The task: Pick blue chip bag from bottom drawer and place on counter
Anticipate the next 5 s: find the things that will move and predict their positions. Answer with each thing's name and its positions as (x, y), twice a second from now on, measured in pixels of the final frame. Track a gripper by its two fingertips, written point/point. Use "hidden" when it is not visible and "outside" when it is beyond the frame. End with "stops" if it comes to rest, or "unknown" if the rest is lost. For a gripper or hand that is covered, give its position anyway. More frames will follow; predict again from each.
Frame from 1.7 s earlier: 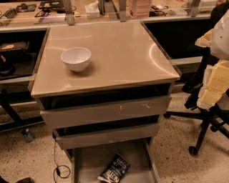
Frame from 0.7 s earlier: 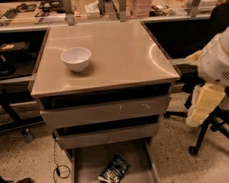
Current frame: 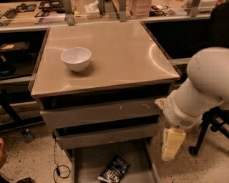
robot gripper: (166, 159)/(155, 102) (161, 166)/(148, 112) (153, 169)/(140, 119) (144, 170)/(133, 126) (139, 172)/(129, 132) (134, 174)/(125, 137) (130, 175)/(122, 139) (131, 178)/(121, 143) (132, 181)/(123, 147) (132, 182)/(123, 152) (130, 182)/(122, 152)

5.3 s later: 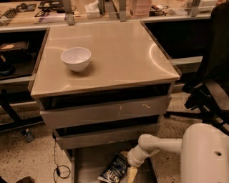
blue chip bag: (114, 169) (114, 169) (114, 169) (114, 169) (114, 169) (114, 169) (113, 169) (114, 169) (115, 171) (115, 168) (116, 161)
robot gripper: (129, 182)/(121, 153) (128, 182)/(121, 153) (127, 181)/(120, 153) (126, 180)/(119, 153) (125, 179)/(118, 153) (122, 181)/(117, 154) (122, 181)/(117, 154) (120, 179)/(116, 156) (119, 178)/(114, 160) (119, 174)/(115, 157) (120, 165)/(118, 150)

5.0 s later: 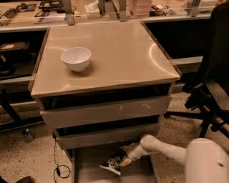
blue chip bag: (116, 161) (128, 159) (131, 160) (131, 160) (137, 156) (139, 152) (138, 150) (136, 146) (132, 142) (130, 138) (129, 133)
robot gripper: (120, 165)/(118, 150) (132, 163)/(133, 148) (135, 165)/(137, 148) (136, 165)/(138, 148) (142, 162)/(146, 144) (144, 158)/(148, 139) (143, 156)/(147, 137) (141, 152)/(145, 132) (138, 148)/(141, 125) (137, 145)/(139, 121) (136, 139)/(138, 115)

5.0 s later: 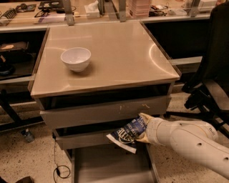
blue chip bag: (129, 133) (126, 122) (124, 108) (125, 91) (127, 76) (127, 64) (129, 55) (129, 50) (130, 50) (126, 54) (123, 57)
robot gripper: (136, 139)/(138, 115) (134, 129)/(137, 103) (133, 115)/(135, 88) (134, 98)/(136, 70) (135, 84)/(138, 55) (136, 71)/(139, 41) (136, 62)/(141, 34) (136, 57)/(140, 32) (135, 58)/(139, 34) (131, 61)/(135, 38) (127, 63)/(131, 41)

